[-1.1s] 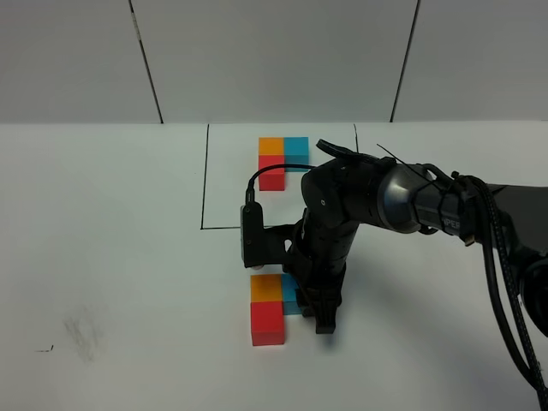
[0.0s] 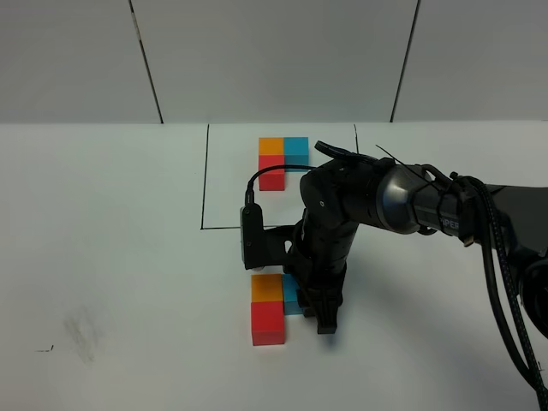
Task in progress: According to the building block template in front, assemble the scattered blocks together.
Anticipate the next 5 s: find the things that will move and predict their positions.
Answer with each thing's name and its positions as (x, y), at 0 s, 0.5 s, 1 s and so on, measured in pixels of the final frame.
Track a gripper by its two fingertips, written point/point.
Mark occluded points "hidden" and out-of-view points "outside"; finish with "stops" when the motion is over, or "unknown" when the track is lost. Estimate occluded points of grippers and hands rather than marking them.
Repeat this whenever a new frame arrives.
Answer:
black robot gripper: (307, 313)/(303, 284) (310, 313)/(306, 285) (314, 314)/(309, 286) (315, 314)/(311, 286) (313, 314)/(312, 285) (310, 317)/(311, 281) (322, 298)/(322, 259) (338, 265)/(340, 229) (389, 216)/(403, 185) (517, 161)/(538, 134) outside

